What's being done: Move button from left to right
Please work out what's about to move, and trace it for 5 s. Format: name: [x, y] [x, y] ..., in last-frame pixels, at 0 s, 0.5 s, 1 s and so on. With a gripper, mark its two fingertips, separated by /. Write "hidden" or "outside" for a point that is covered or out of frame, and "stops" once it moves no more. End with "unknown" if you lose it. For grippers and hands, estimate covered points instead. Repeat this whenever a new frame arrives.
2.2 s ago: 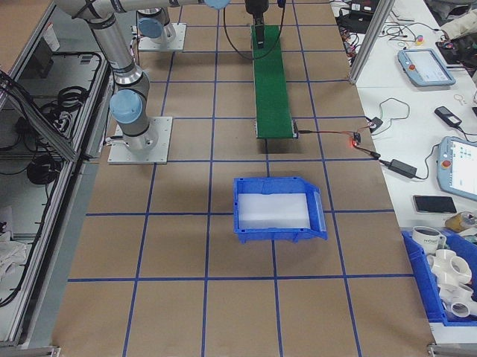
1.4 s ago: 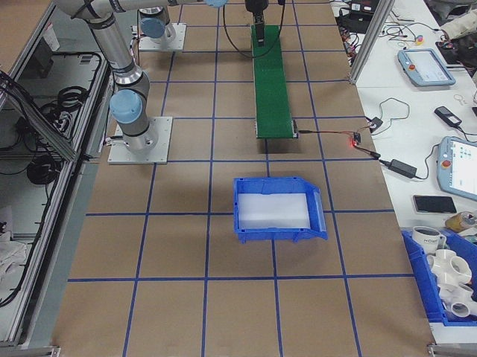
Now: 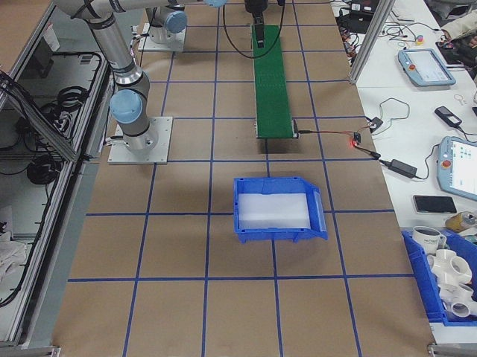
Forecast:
robot's left gripper: outside outside outside/[258, 1] [255, 1]/[255, 4] outside outside outside [273, 1]/[273, 1] [274, 17]/[274, 17] [269, 28]/[269, 28] [267, 31]/[268, 31]

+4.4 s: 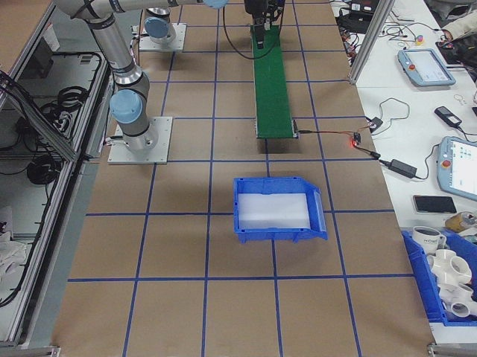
green-capped push button: [267, 25] [266, 28] [266, 30] [266, 32] [266, 36] [267, 42] [268, 47] [268, 53] [268, 59] [269, 65] [269, 71]
robot's left gripper: [270, 28]/[270, 28] [268, 31]/[268, 31] [260, 27]/[275, 31] [260, 26]/[275, 30] [265, 11]/[280, 16] outside outside outside outside outside outside
robot's right gripper: [260, 34]/[261, 49] [260, 34]/[262, 49] [260, 35]/[261, 50] [260, 35]/[261, 50] [260, 34]/[261, 49] [262, 34]/[263, 50] [269, 42]/[267, 58] [275, 52]/[273, 68] [281, 61]/[278, 78] [280, 67]/[274, 83] [281, 67]/[274, 84]

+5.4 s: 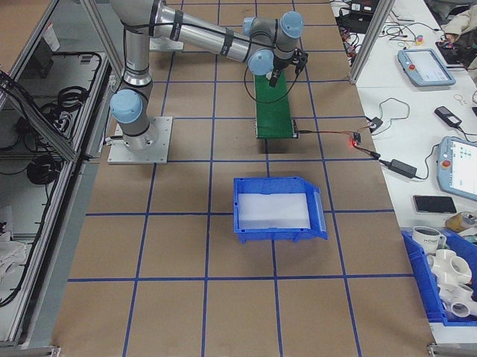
green-capped push button: [270, 75] [270, 81] [271, 87] [271, 93] [272, 100] [274, 105] [278, 108] [279, 128] [279, 151] [279, 173] [278, 194]
robot's right gripper: [280, 69]/[274, 85] [282, 72]/[276, 89] [283, 73]/[276, 89] [282, 78]/[275, 94] [277, 92]/[273, 101] [271, 105]/[271, 105] [277, 107]/[277, 107] [284, 115]/[284, 115] [278, 148]/[278, 148] [277, 180]/[277, 180] [274, 197]/[274, 197]

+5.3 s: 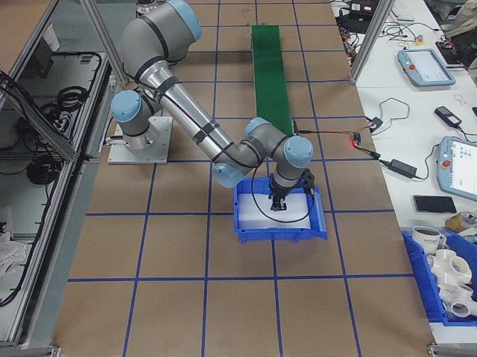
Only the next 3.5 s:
robot's right gripper: [273, 204]/[273, 204] [271, 206]/[273, 215] [270, 199]/[274, 221] [270, 200]/[275, 222] [267, 185]/[274, 208] [267, 121]/[269, 142] [265, 65]/[264, 83] [261, 43]/[259, 59]

